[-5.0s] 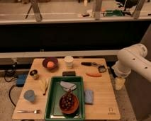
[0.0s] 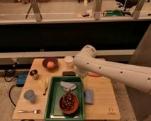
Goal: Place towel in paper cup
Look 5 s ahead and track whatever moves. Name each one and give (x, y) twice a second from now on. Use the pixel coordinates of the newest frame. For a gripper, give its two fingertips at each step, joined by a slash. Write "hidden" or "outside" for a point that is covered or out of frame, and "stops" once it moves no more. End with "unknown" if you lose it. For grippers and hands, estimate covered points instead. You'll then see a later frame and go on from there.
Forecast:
robot's right gripper: (84, 85)/(74, 72) (79, 80)/(74, 75) (79, 79)/(73, 73) (75, 74)/(74, 73) (74, 73)/(73, 72) (70, 71)/(70, 70) (68, 72)/(66, 70) (67, 73)/(64, 70) (68, 76)/(63, 71) (75, 83)/(64, 72) (76, 84)/(65, 72)

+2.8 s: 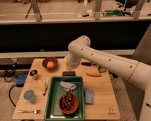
robot's right gripper: (69, 71)/(68, 70) (68, 72)/(66, 70) (66, 73)/(63, 71) (72, 81)/(63, 72) (76, 84)/(65, 72) (75, 84)/(65, 72) (74, 86)/(62, 75) (74, 88)/(61, 79) (74, 90)/(61, 81) (74, 91)/(61, 83) (74, 92)/(61, 84)

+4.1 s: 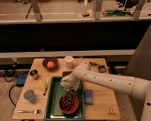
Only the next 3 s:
robot's right gripper: (74, 90)/(61, 81) (74, 91)/(61, 83) (74, 92)/(61, 84) (74, 93)/(61, 85) (73, 93)/(62, 87) (69, 91)/(65, 89) (68, 87)/(67, 86)

